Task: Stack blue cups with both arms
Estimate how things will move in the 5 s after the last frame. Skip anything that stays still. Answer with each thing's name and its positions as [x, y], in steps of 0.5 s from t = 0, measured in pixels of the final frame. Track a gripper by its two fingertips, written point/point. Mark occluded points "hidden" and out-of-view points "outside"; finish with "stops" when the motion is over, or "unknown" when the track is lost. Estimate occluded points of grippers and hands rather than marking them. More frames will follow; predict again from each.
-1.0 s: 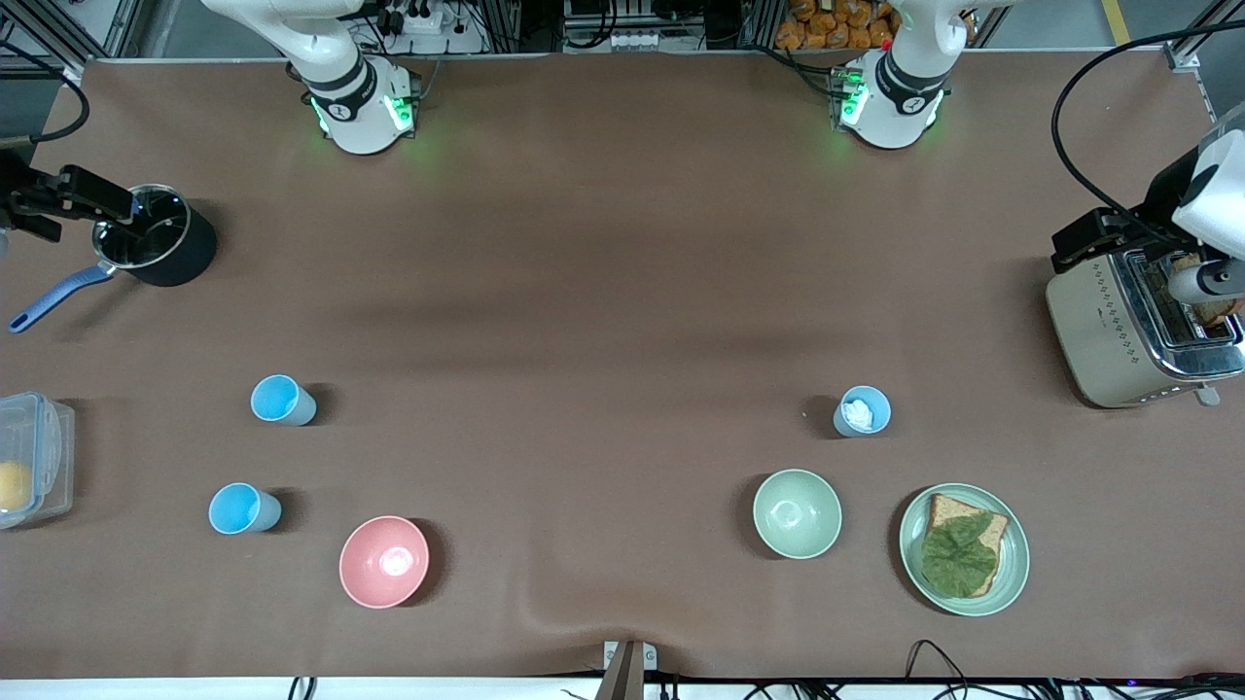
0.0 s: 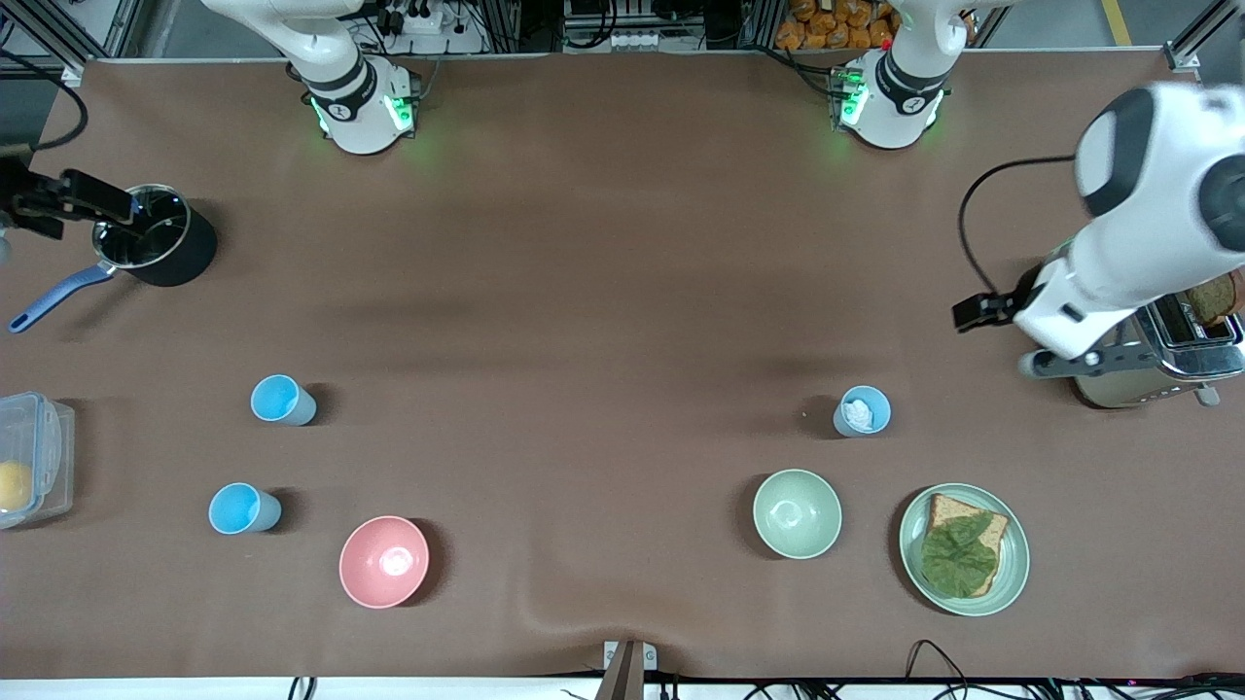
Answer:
blue cup with white contents: [862, 410] [862, 410] [862, 410] [862, 410] [858, 405] [773, 376] [678, 340] [596, 306] [580, 299] [580, 299] hidden
robot's left gripper: [962, 327]/[1029, 322] [914, 345]/[970, 340] [875, 369]/[922, 366] [864, 396]/[900, 394] [875, 401]/[880, 401] [807, 381]/[809, 381] [650, 307]/[652, 307] [594, 287]/[598, 286] [576, 305]/[609, 296] [726, 326]/[791, 312] [886, 326]/[955, 308]
robot's right gripper: [68, 232]/[144, 229] [150, 327]/[215, 325] [194, 396]/[252, 395] [231, 404]/[284, 402] [263, 401]/[315, 397] [278, 400]/[321, 397] [301, 398]/[305, 397] [297, 392]/[299, 392] [354, 366]/[356, 366] [474, 313]/[476, 313] [593, 256]/[595, 257]

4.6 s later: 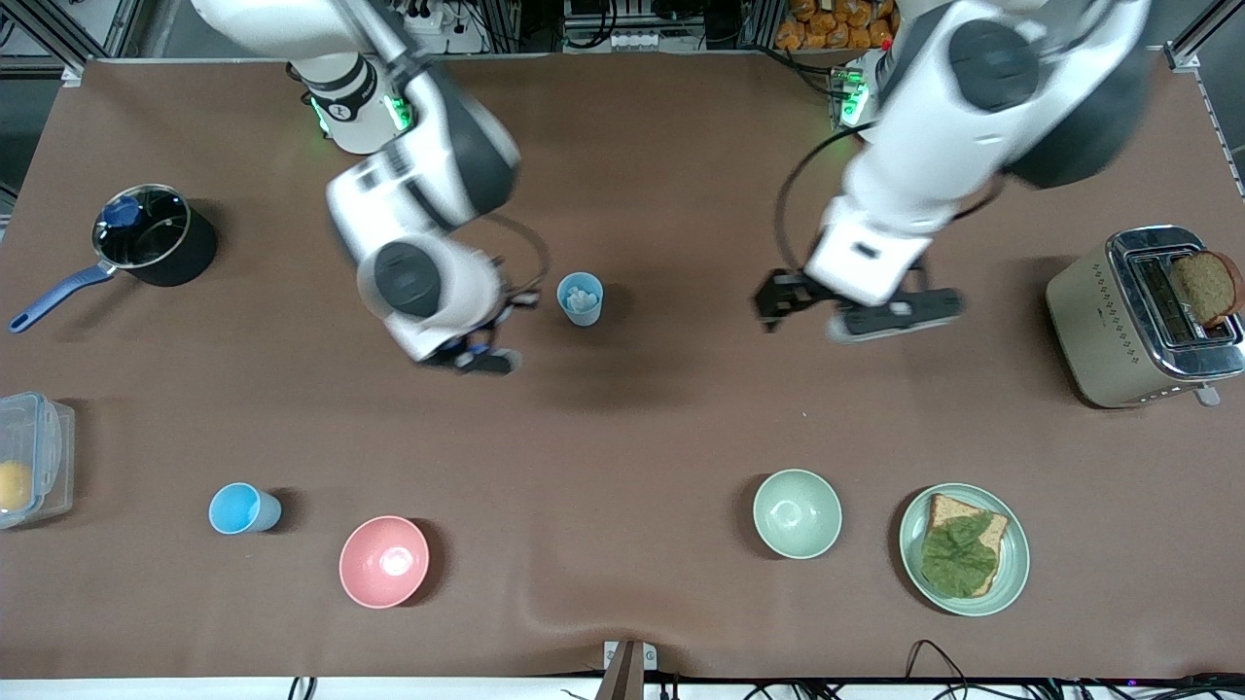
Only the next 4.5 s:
robot's left gripper: [769, 326]/[836, 313] [910, 327]/[978, 307] [1000, 325]/[1069, 303] [1024, 314]/[1096, 294] [1015, 309]/[1088, 288] [1004, 307]/[1077, 288] [996, 304]/[1069, 286] [1005, 303]/[1080, 285] [1009, 296]/[1085, 280] [1040, 278]/[1120, 266]
robot's right gripper: [504, 296]/[506, 296] [600, 261]/[602, 261] [599, 274]/[601, 275] [599, 280]/[601, 281] [588, 283]/[606, 289] [514, 308]/[570, 320] [327, 326]/[391, 324] [163, 290]/[238, 284] [99, 254]/[178, 248] [100, 253]/[178, 247]

